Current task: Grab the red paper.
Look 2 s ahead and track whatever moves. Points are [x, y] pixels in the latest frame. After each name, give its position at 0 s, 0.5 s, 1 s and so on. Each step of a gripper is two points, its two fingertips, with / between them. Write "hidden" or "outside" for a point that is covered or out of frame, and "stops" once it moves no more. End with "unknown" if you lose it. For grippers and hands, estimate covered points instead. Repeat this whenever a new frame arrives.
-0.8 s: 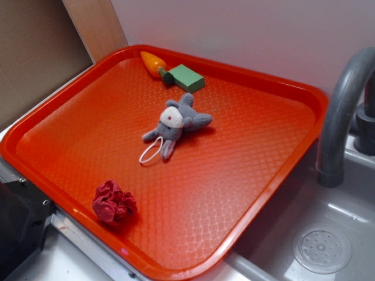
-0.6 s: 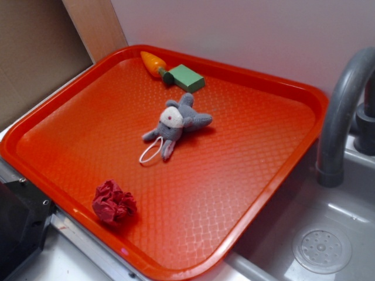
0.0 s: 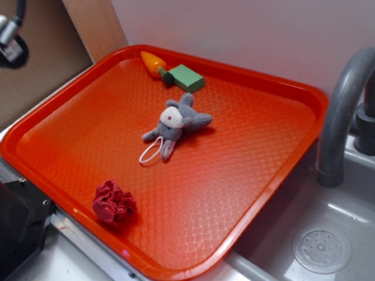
crumpled red paper: [114, 203] [114, 204] [115, 206] [124, 214] [120, 213]
robot's right gripper: outside/[14, 55] [60, 117]/[86, 131] [113, 178]/[137, 200] [124, 216]/[146, 245] [118, 214]/[139, 241]

